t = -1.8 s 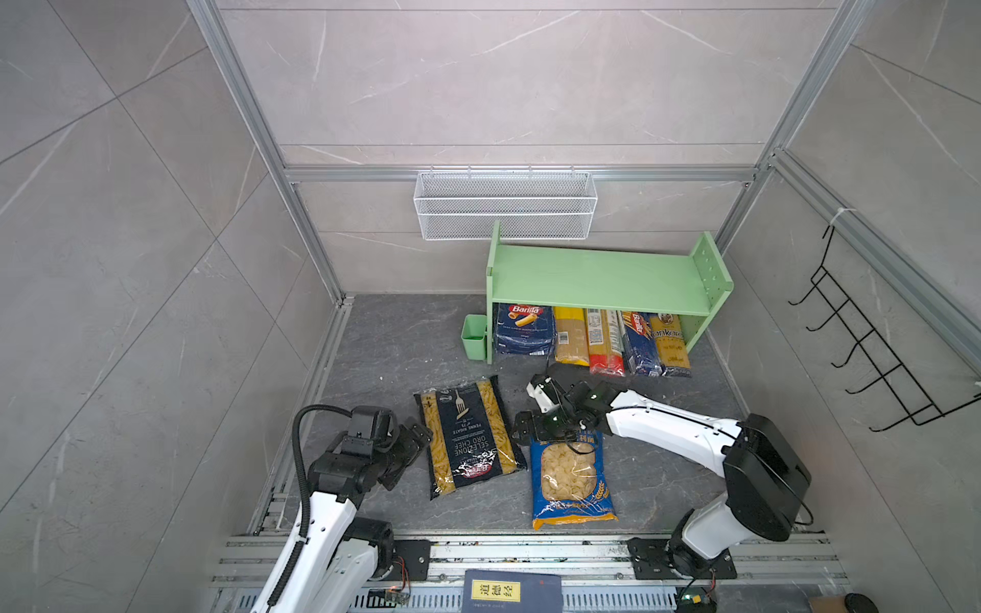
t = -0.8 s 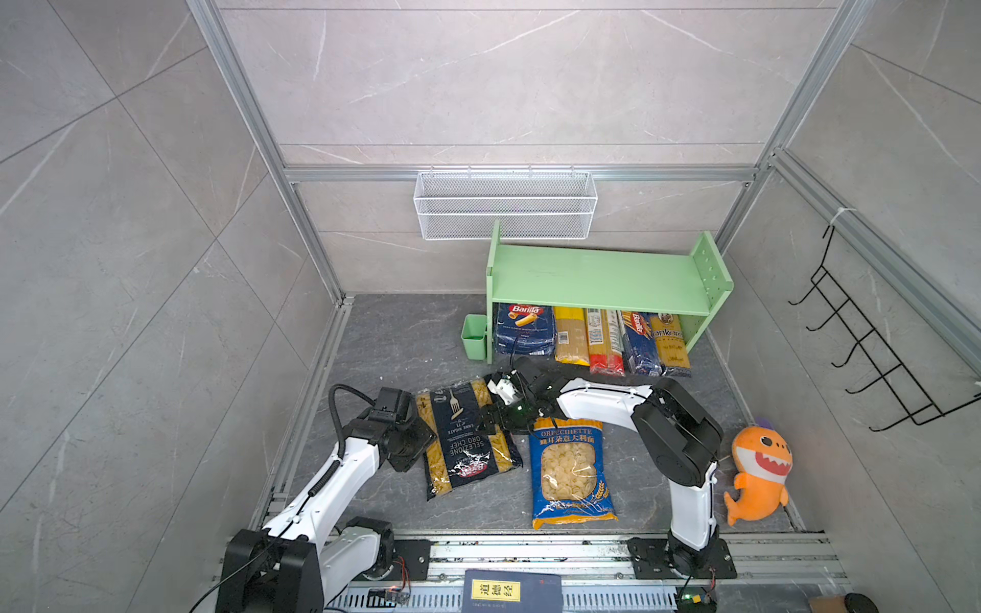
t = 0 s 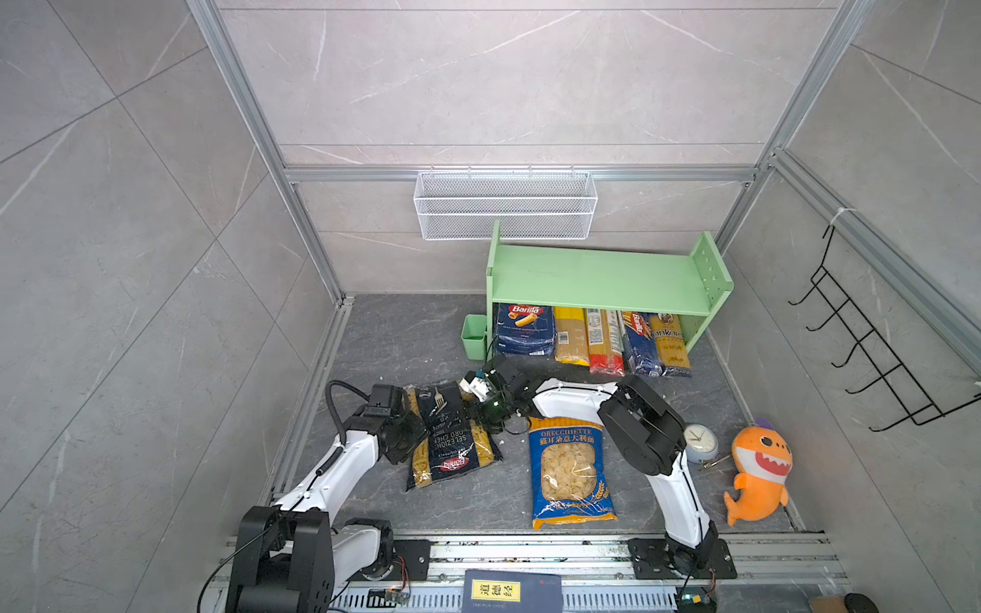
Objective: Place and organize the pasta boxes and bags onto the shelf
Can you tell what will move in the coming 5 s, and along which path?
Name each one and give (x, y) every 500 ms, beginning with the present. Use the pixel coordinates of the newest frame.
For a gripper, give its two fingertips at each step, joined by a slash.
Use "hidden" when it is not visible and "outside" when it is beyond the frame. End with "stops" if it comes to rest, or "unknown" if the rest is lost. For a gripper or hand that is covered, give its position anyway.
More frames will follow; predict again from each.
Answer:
black and yellow pasta bag: (448, 434) (438, 434) (443, 457) (454, 458) (465, 456) (482, 432) (514, 382) (544, 327) (547, 301) (546, 285) (548, 283)
left gripper: (425, 437)/(415, 420) (423, 434)/(414, 417) (412, 420)/(400, 402) (409, 420)/(393, 402) (406, 419)/(388, 401) (406, 416)/(388, 398) (407, 408)/(388, 391) (409, 386)/(391, 368) (416, 331)/(400, 318) (428, 292)/(409, 279) (435, 291)/(416, 278)
right gripper: (469, 420)/(461, 405) (464, 425)/(457, 412) (466, 441)/(458, 431) (476, 440)/(469, 429) (486, 435)/(478, 425) (497, 412)/(488, 405) (526, 368)/(518, 363) (558, 316)/(550, 311) (564, 287)/(556, 281) (564, 273)/(558, 267) (569, 274)/(564, 267)

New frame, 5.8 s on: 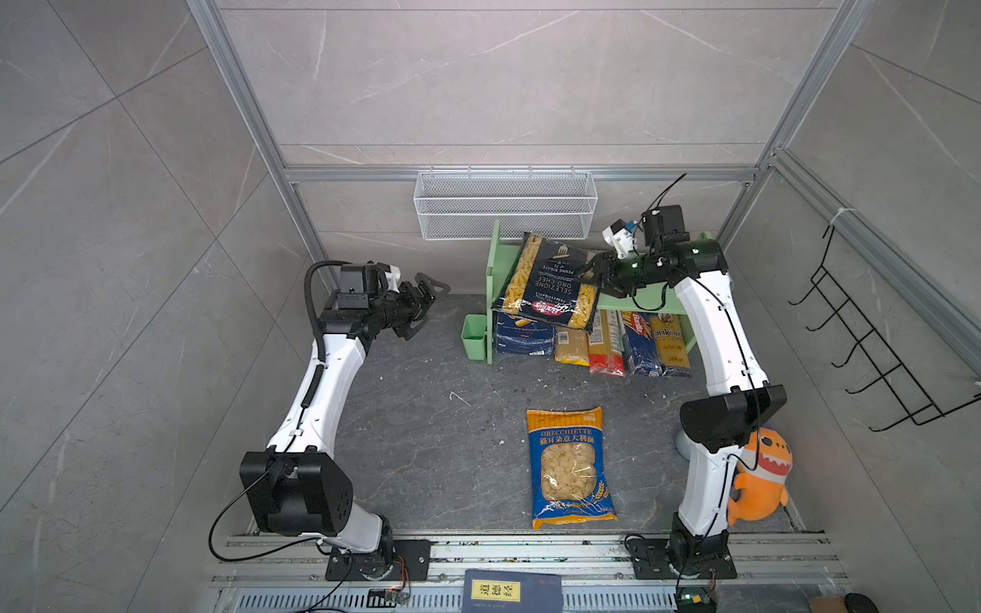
blue and orange pasta bag: (569, 466) (569, 466) (569, 466) (569, 466) (569, 466) (569, 466) (568, 466) (557, 461) (546, 456) stops
left gripper: (448, 290)/(426, 276) (444, 293)/(423, 279) (443, 293)/(422, 279) (466, 323)/(447, 309) (501, 379)/(486, 363) (525, 421)/(513, 404) (532, 437)/(523, 419) (529, 441)/(522, 422) (527, 444)/(521, 426) (521, 441)/(515, 422) (503, 427)/(494, 407)
right gripper: (578, 276)/(573, 268) (572, 267)/(568, 257) (581, 268)/(580, 253) (593, 308)/(595, 292) (601, 390)/(609, 369) (598, 442)/(607, 421) (589, 458)/(593, 440) (567, 453)/(566, 440) (545, 448)/(540, 440) stops

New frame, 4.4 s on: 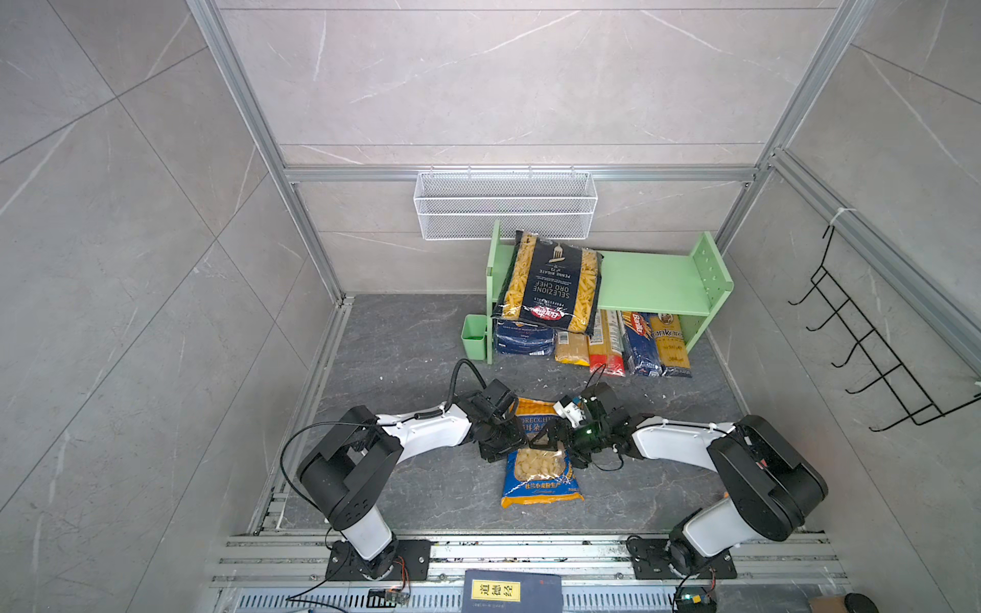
blue and orange pasta bag: (540, 452) (544, 452) (548, 452) (560, 447) (597, 413) (622, 343) (633, 310) (640, 293) (646, 282) stops
left gripper: (526, 444)/(521, 426) (507, 430)/(499, 411) (489, 416)/(477, 397) (482, 398)/(467, 379) (488, 380)/(472, 362) (490, 364)/(476, 347) (486, 351)/(472, 335) (481, 339)/(467, 324) (477, 331)/(463, 317) (475, 335)/(462, 320) (459, 361)/(451, 345)
right gripper: (537, 446)/(529, 440) (544, 449)/(536, 443) (551, 452)/(543, 446) (563, 450)/(556, 445) (599, 419)/(592, 415) (624, 348)/(616, 344) (638, 308)/(631, 303) (652, 283)/(645, 278) (661, 265)/(655, 259) (663, 268)/(657, 260) (654, 315)/(653, 302)

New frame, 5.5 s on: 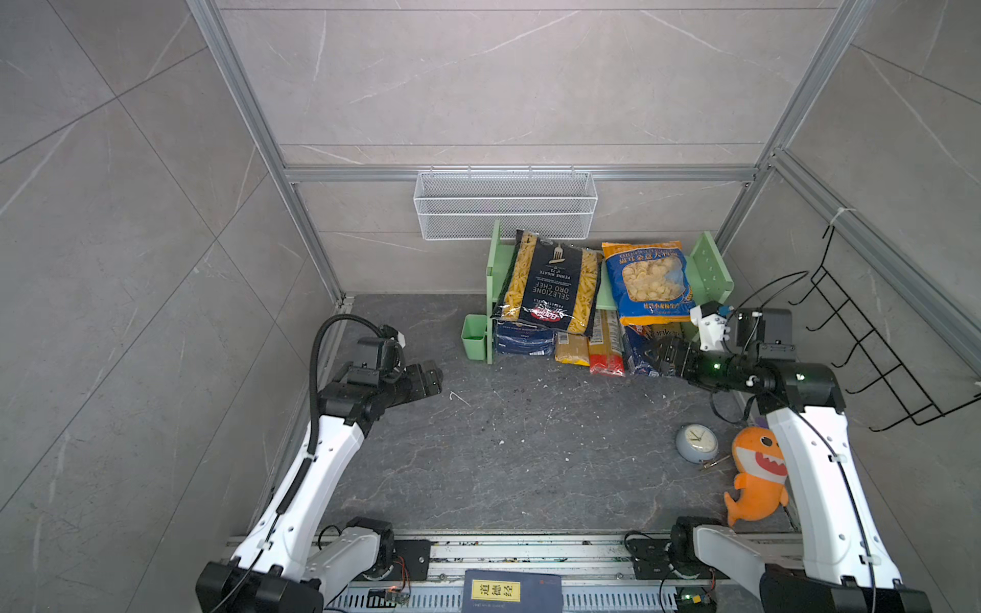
left gripper: (441, 389)/(440, 371) (426, 416)/(422, 394) (412, 433)/(406, 409) (408, 427)/(402, 401) (407, 419)/(402, 395) (412, 412)/(408, 391) stops
right gripper: (645, 365)/(648, 346) (651, 403)/(650, 378) (647, 429)/(642, 400) (641, 422)/(641, 394) (634, 414)/(639, 388) (623, 407)/(627, 381) (615, 403)/(618, 379) stops

